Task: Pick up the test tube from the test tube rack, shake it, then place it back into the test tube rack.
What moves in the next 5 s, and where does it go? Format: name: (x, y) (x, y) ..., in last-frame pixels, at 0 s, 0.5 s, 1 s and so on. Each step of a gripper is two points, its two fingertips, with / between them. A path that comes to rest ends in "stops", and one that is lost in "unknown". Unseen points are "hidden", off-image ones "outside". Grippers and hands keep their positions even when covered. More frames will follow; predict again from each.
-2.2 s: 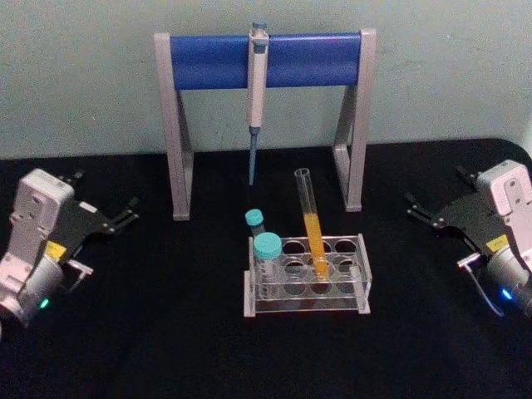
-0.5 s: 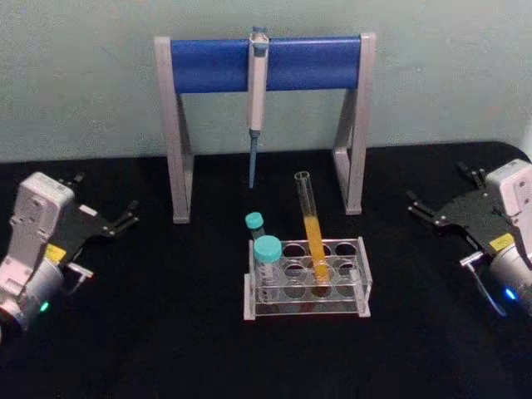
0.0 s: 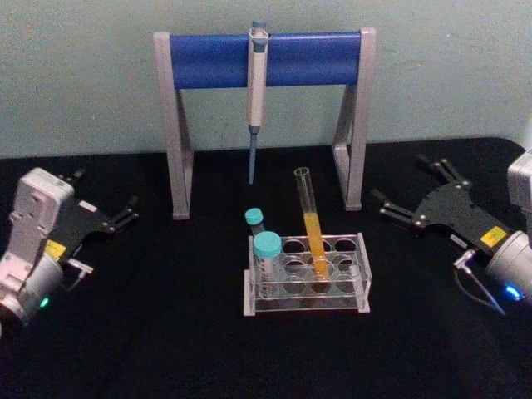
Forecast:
glass test tube with orange liquid: (312, 225) (312, 225) (312, 225) (312, 225) (312, 225) (312, 225) (312, 225) (313, 227) (314, 226) (330, 184) (344, 148)
robot's right gripper: (378, 201)/(420, 167) (335, 230)/(369, 188) (311, 233)/(341, 192) (298, 224)/(328, 188) (294, 224)/(325, 190) (294, 224)/(325, 191) (298, 218)/(319, 195) (307, 211)/(314, 203) (307, 211)/(314, 203) (321, 171)/(328, 163) (350, 133)/(358, 124)

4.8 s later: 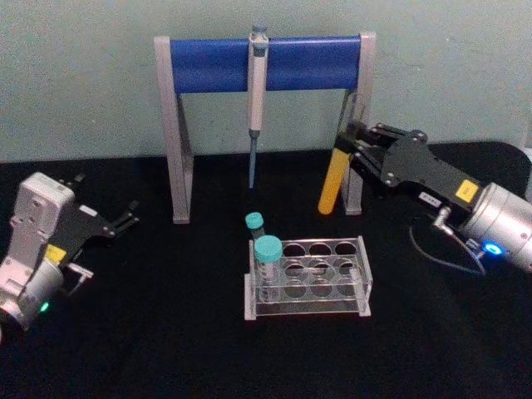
glass test tube with orange liquid: (343, 152) (347, 142) (334, 155) (353, 182) (361, 170) (349, 164) (348, 203) (380, 186) (347, 155) (338, 192) (373, 182)
robot's right gripper: (343, 139)/(351, 130) (351, 132)/(359, 122) (339, 147)/(346, 136) (358, 180)/(363, 168) (366, 159)/(373, 147) (336, 141)/(344, 131) (350, 187)/(354, 176) (379, 177)/(385, 166) (345, 143)/(353, 132) (340, 175)/(344, 164) (372, 170)/(378, 158)

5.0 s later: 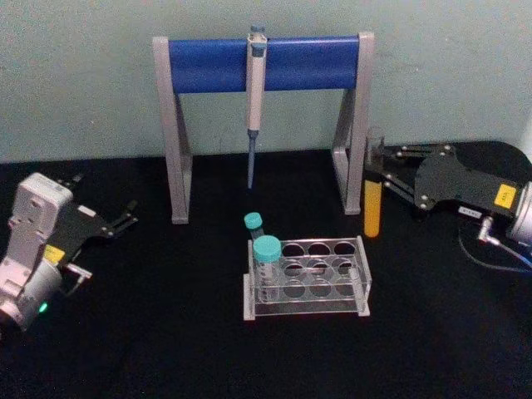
glass test tube with orange liquid: (373, 182) (357, 145) (337, 162) (356, 184) (357, 175) (344, 185) (335, 195) (327, 205) (322, 217) (319, 225) (318, 230)
robot's right gripper: (372, 170)/(378, 158) (358, 133)/(366, 124) (335, 156)/(339, 146) (360, 175)/(365, 163) (360, 160)/(366, 149) (343, 176)/(349, 166) (330, 186)/(336, 176) (324, 194)/(330, 184) (319, 203)/(325, 194) (316, 213)/(322, 204) (316, 218)/(322, 209)

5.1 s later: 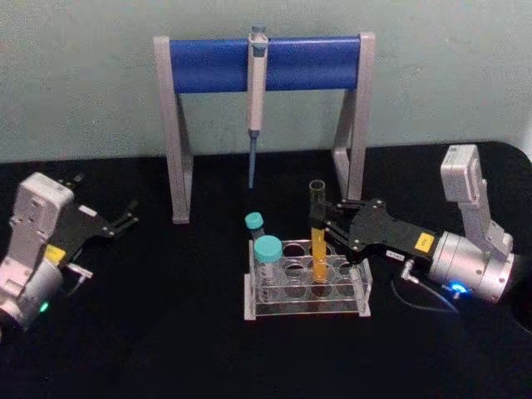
robot's right gripper: (316, 218)/(322, 209) (315, 221)/(321, 211) (315, 221)/(321, 211) (313, 223)/(322, 208) (306, 233)/(328, 199) (305, 236)/(330, 196) (321, 202)/(352, 164) (404, 157)/(453, 139) (406, 205)/(454, 188) stops

